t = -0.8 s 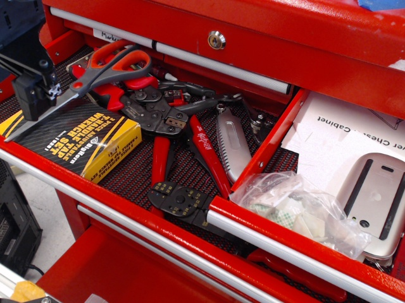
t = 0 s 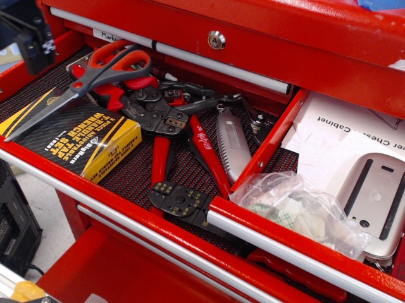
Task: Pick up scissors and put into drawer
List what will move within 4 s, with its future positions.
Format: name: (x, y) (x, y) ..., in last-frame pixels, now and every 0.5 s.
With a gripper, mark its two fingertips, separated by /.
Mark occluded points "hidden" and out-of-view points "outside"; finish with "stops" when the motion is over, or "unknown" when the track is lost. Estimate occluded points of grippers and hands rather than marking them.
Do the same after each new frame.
orange and gray scissors: (95, 79) (95, 79) (95, 79) (95, 79) (95, 85) (127, 80) (191, 77) (281, 104) (335, 142)
black robot gripper: (35, 75)/(0, 57) (59, 92)/(30, 73) (74, 104)/(50, 85) (80, 110)/(65, 99) (73, 115)/(57, 106) (97, 113)/(78, 106) (150, 118)/(129, 111) (235, 142)/(212, 129) (303, 164)/(274, 144)

